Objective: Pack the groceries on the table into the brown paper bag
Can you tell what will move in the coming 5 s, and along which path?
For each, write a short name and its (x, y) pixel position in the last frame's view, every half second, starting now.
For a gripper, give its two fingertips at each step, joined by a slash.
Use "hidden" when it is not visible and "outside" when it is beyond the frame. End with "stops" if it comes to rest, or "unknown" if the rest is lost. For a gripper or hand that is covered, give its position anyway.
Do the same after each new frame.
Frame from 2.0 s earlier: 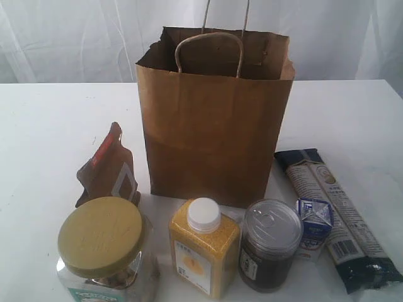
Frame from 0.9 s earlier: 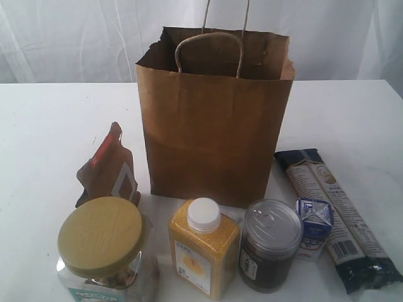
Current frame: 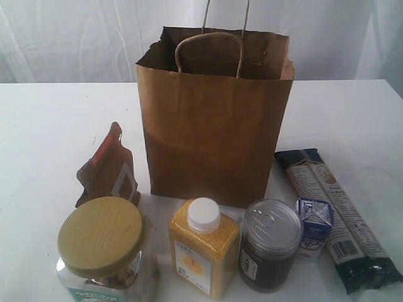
dark can with clear lid: (269, 246) (269, 246) (269, 246) (269, 246) (269, 246) (269, 246) (270, 248) (270, 245) (256, 193) (214, 107) hidden
yellow grain bottle with white cap: (205, 247) (205, 247) (205, 247) (205, 247) (205, 247) (205, 247) (205, 247) (204, 248) (200, 250) (186, 260) (180, 264)
clear nut jar with gold lid: (107, 259) (107, 259) (107, 259) (107, 259) (107, 259) (107, 259) (107, 259) (107, 259) (106, 259) (99, 258) (96, 257)
black robot gripper: outside (382, 142)/(389, 138) (283, 143)/(292, 138) (277, 178)/(280, 165) (270, 212)/(267, 192) (267, 234)/(254, 210) (267, 248)/(245, 219) (267, 249)/(253, 212) (241, 188)/(235, 154) (191, 81)/(200, 60) outside

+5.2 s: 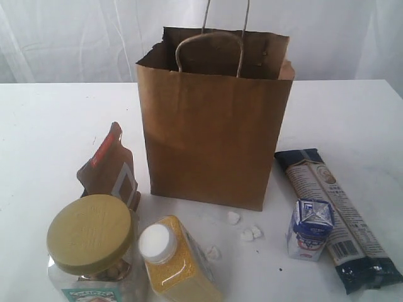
dark can with clear lid: hidden (214, 13) (215, 40) (217, 72) (217, 86) hidden hidden hidden hidden hidden hidden
black robot gripper: outside outside (180, 30)/(192, 22) (182, 50)/(194, 39) (184, 64)/(195, 51) (189, 65)/(188, 45) (197, 67)/(179, 37) (200, 72)/(180, 39) outside outside (292, 87)/(323, 92)

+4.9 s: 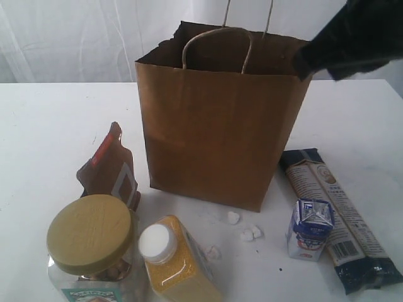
yellow grain bottle with white cap: (180, 264) (180, 264) (180, 264) (179, 264) (178, 265) (173, 266) (173, 261) (187, 248) (198, 238) stops
clear nut jar with gold lid: (96, 257) (96, 257) (96, 257) (96, 257) (95, 257) (88, 257) (77, 256) stops
small white lump: (256, 232) hidden hidden hidden hidden hidden hidden hidden hidden hidden (280, 218)
small white lump: (213, 253) hidden hidden hidden hidden hidden hidden hidden hidden (275, 240) (275, 240)
black robot gripper: (300, 68)/(334, 73) (259, 165)/(279, 166) (218, 263)/(224, 259) (182, 301)/(183, 287) (149, 301)/(152, 273) (132, 301)/(133, 267) (157, 301)/(153, 273) (210, 301)/(203, 279) (241, 301)/(231, 283) (187, 301)/(172, 280) (189, 301)/(176, 290)

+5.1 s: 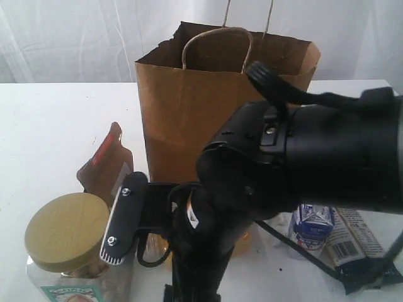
yellow grain bottle with white cap: (198, 238) (198, 238) (198, 238) (198, 238) (198, 238) (200, 238) (206, 237) (179, 223) (157, 223) (158, 234) (160, 242)
clear nut jar with gold lid: (77, 256) (77, 256) (73, 251) (45, 254) (38, 255) stops
black robot gripper: (192, 301)/(179, 293) (169, 301)/(154, 286) (152, 300)/(142, 272) (103, 266)/(101, 232) (146, 293)/(137, 265) (167, 301)/(153, 278) (166, 295)/(156, 265) (142, 272)/(140, 232) (111, 246)/(127, 208) (101, 236)/(133, 214) (103, 235)/(145, 230)

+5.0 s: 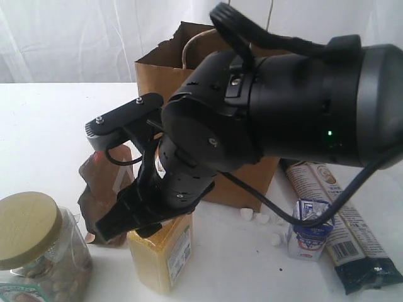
yellow grain bottle with white cap: (160, 242) (160, 242) (160, 242) (160, 242) (160, 242) (160, 242) (160, 242) (171, 242) (171, 219) (148, 156) (91, 22)
black robot gripper: (103, 235)/(145, 230) (72, 142)/(121, 145) (80, 148)/(121, 158) (89, 154)/(121, 171) (138, 201)/(142, 213) (198, 258)/(167, 261) (196, 270)/(168, 273) (200, 278)/(169, 265) (191, 270)/(163, 241) (167, 220)/(142, 177) (129, 79)/(94, 19)

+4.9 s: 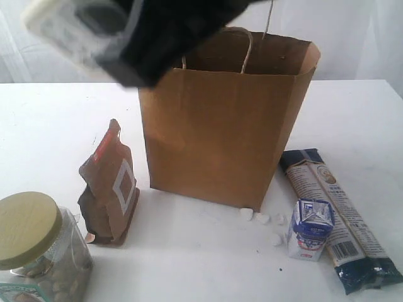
yellow grain bottle with white cap: (91, 22) hidden (215, 19) (214, 30) (213, 44) (211, 49) hidden hidden hidden hidden hidden
black robot gripper: (129, 79)/(94, 19) outside (174, 31)/(192, 19) (174, 49)/(190, 31) (173, 71)/(188, 47) (171, 79)/(185, 52) (167, 69)/(172, 39) (167, 69)/(172, 39) (221, 47)/(229, 24) (304, 45)/(315, 35) outside

